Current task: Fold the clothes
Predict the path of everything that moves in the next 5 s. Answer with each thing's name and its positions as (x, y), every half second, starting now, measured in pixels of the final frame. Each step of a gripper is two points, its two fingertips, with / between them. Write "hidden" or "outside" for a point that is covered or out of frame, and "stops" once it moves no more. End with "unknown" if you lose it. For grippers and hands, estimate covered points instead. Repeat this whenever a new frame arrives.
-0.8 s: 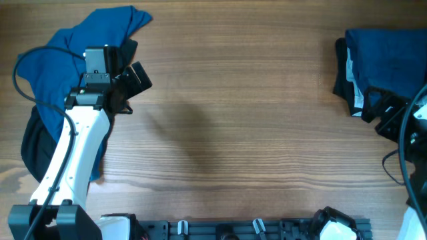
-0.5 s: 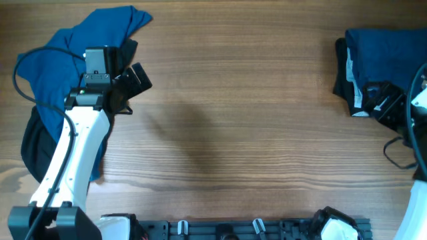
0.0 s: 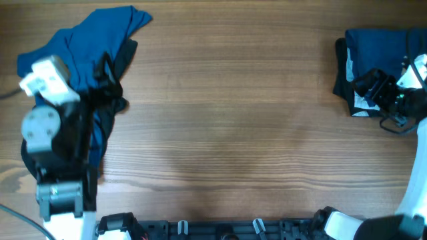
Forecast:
robot's left gripper: (68, 64)/(108, 56) (104, 110)/(138, 111) (113, 125)/(145, 125) stops
robot's right gripper: (353, 82)/(379, 103) (352, 74)/(376, 94) (353, 72)/(377, 92) (353, 72)/(377, 92) (353, 72)/(377, 92) (349, 70)/(374, 89) (282, 73)/(317, 66) (272, 122)/(307, 94) (279, 130)/(313, 115) (281, 133)/(315, 120) (281, 133)/(315, 120)

